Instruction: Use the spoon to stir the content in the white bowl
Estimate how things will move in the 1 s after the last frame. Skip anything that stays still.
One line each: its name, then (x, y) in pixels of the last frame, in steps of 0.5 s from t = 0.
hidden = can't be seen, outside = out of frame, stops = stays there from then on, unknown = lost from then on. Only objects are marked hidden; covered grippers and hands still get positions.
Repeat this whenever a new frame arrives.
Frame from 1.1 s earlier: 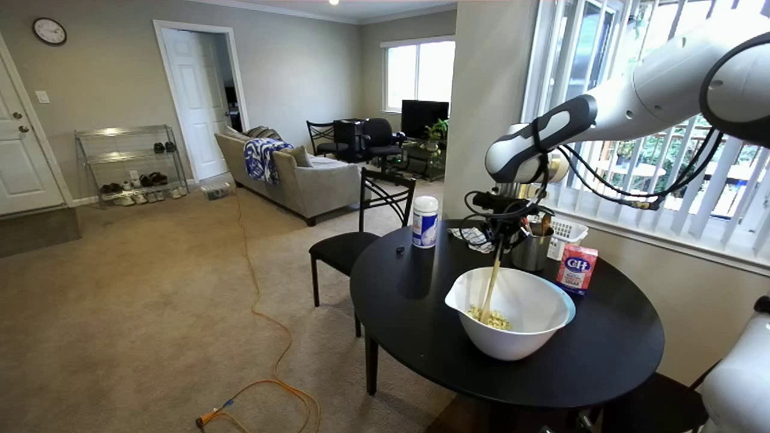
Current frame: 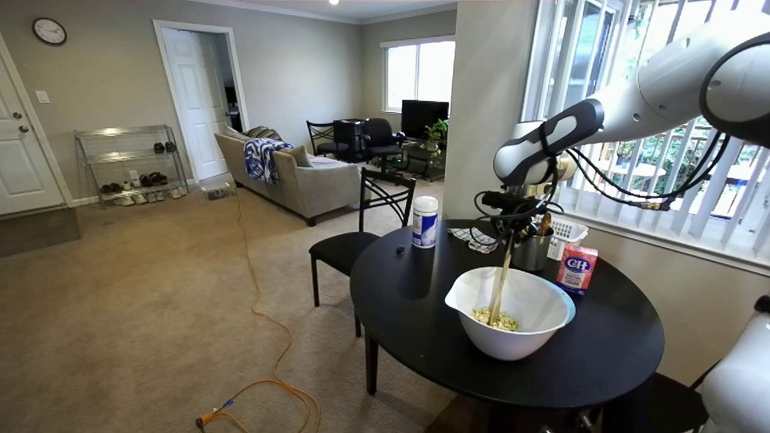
wooden spoon: (502, 281) (508, 284) (520, 286)

